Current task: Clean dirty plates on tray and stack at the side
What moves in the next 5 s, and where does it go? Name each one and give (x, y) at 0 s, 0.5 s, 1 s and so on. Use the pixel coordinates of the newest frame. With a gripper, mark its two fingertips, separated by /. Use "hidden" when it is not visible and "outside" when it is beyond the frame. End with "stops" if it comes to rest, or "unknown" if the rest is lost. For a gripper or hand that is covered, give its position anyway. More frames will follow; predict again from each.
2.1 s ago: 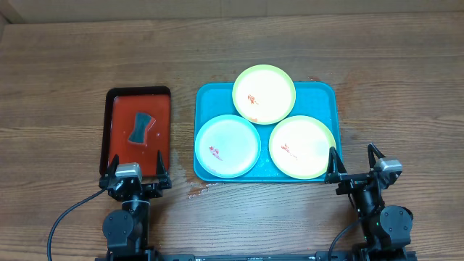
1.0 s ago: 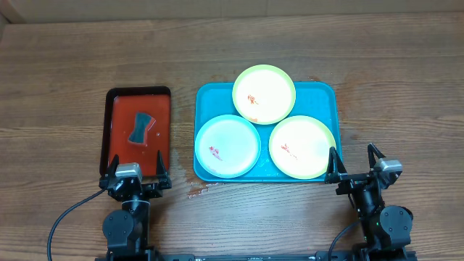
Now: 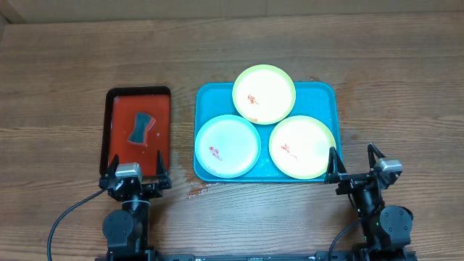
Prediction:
robot's left gripper: (119, 156)/(158, 152) (122, 146)/(162, 146) (120, 133)/(163, 138) (115, 109)/(151, 102) (109, 118)/(142, 111) (124, 121)/(154, 120) (134, 126)/(148, 127) (124, 127)/(156, 127) (137, 135)/(146, 135) (135, 118)/(143, 117) (127, 132)/(157, 128)

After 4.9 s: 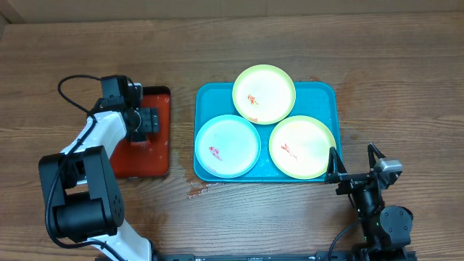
red and dark green sponge: (141, 130) (140, 131) (139, 132) (138, 133) (189, 124) (221, 145) (227, 147) (227, 146) (227, 146) (221, 146) (222, 146)
robot's left gripper: (126, 125)/(156, 122) (142, 131)/(143, 130) (130, 110)/(130, 110) (137, 136)/(137, 136) (183, 113)/(183, 113) (228, 149)/(228, 149) (228, 141)/(228, 141) (228, 140)/(228, 140) (227, 141)/(227, 141) (220, 141)/(220, 141) (221, 142)/(221, 142)
robot's right gripper: (332, 148)/(368, 145) (332, 148)/(368, 145) (332, 148)/(368, 145) (332, 148)/(368, 145) (332, 148)/(368, 145) (332, 148)/(368, 145) (336, 144)/(372, 137) (314, 132)/(349, 123) (278, 104)/(290, 103) (253, 121)/(261, 115) (255, 134)/(262, 128)

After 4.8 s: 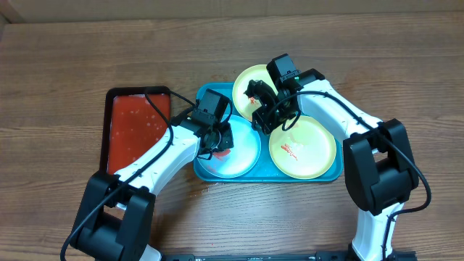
red and dark green sponge: (222, 146) (223, 146) (223, 146) (222, 146) (221, 144) (222, 140) (224, 138) (227, 133) (230, 123) (234, 122) (229, 133)
light blue plate: (228, 146) (228, 146) (227, 139) (226, 133) (225, 129) (226, 128) (229, 125) stops
yellow-green plate: (264, 94) (264, 93) (266, 91) (268, 89) (270, 87) (272, 87) (276, 86) (279, 85) stops
robot's left gripper: (221, 142)/(221, 142) (222, 142)/(222, 142) (223, 143)/(223, 142) (224, 143)/(224, 143) (219, 138)/(219, 138) (218, 137)/(218, 137) (222, 131)/(222, 131) (229, 128)/(229, 128) (216, 122)/(220, 122) (233, 120)/(235, 120) (228, 122)/(239, 122)
robot's right gripper: (254, 129)/(261, 123) (254, 135)/(261, 130) (255, 130)/(256, 130) (253, 129)/(253, 129) (248, 126)/(259, 128) (250, 123)/(251, 123) (256, 125)/(256, 125) (263, 124)/(263, 124) stops

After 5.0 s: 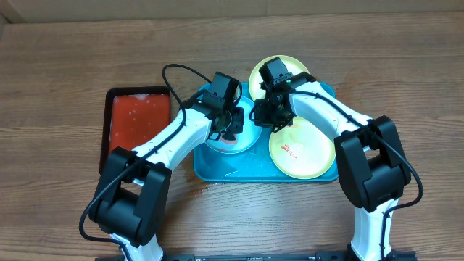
red and dark green sponge: (229, 133) (229, 133) (230, 126) (231, 120) (230, 115) (226, 112) (223, 109) (222, 114) (183, 101) (146, 87) (131, 90)
light blue plate: (231, 123) (231, 123) (231, 123) (231, 123) (231, 123) (230, 123) (230, 123) (230, 123) (228, 120) (230, 116) (243, 117)
robot's left gripper: (228, 122)/(239, 122) (230, 126)/(234, 127) (231, 126)/(231, 126) (209, 114)/(209, 114) (240, 116)/(241, 116) (212, 115)/(212, 115) (223, 102)/(223, 102) (229, 113)/(229, 113) (185, 80)/(185, 80) (127, 89)/(127, 89) (124, 90)/(124, 90)
robot's right gripper: (262, 124)/(263, 124) (262, 124)/(263, 124) (263, 124)/(263, 124) (263, 124)/(263, 124) (263, 124)/(263, 124) (263, 124)/(263, 124) (263, 124)/(263, 124) (263, 123)/(263, 123) (262, 119)/(262, 119) (254, 93)/(254, 93) (248, 79)/(248, 78)

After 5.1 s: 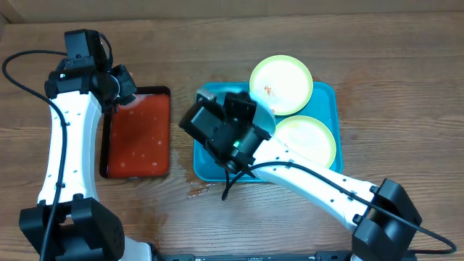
light blue plate: (245, 117) (281, 99) (315, 88) (322, 90) (323, 90) (333, 88) (359, 89) (372, 93) stops
yellow-green plate: (281, 85) (288, 85) (294, 86) (295, 86) (295, 86) (294, 86) (294, 86) (293, 86) (293, 86) (292, 86) (288, 86)
robot's right gripper: (248, 93)/(248, 93) (265, 71)/(265, 71) (368, 80)/(368, 80) (346, 76)/(365, 82) (345, 101)/(354, 105) (358, 103)/(358, 103) (387, 104)/(387, 104) (400, 106)/(402, 108) (368, 76)/(382, 85) (307, 77)/(325, 78) (317, 83)/(320, 82)

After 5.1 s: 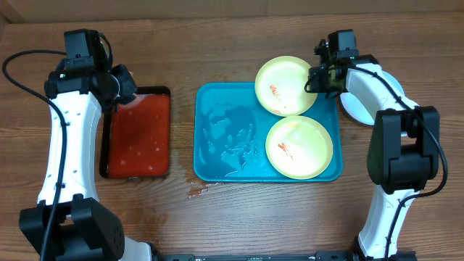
red and dark green sponge: (128, 91) (152, 87) (210, 102) (249, 115) (231, 114) (216, 110) (219, 116) (217, 99) (222, 114) (205, 94) (160, 81)
yellow-green plate: (286, 86) (245, 107) (242, 115) (236, 116) (234, 116) (233, 115) (233, 116) (231, 115) (231, 116) (236, 114) (238, 96)
robot's left gripper: (125, 89)/(125, 89) (154, 86)/(154, 86) (213, 98)/(214, 98) (249, 110)/(249, 110) (222, 114)/(222, 114) (232, 107)/(233, 107) (211, 112)/(212, 112) (217, 92)/(218, 92) (219, 109)/(219, 109) (200, 84)/(201, 84) (152, 75)/(152, 75)
robot's right gripper: (314, 84)/(314, 84) (274, 102)/(274, 102) (272, 114)/(272, 114) (266, 117)/(266, 117) (264, 117)/(264, 117) (264, 117)/(264, 117) (264, 117)/(264, 117) (263, 117)/(263, 117) (263, 117)/(263, 117) (268, 113)/(268, 113) (269, 83)/(269, 83)

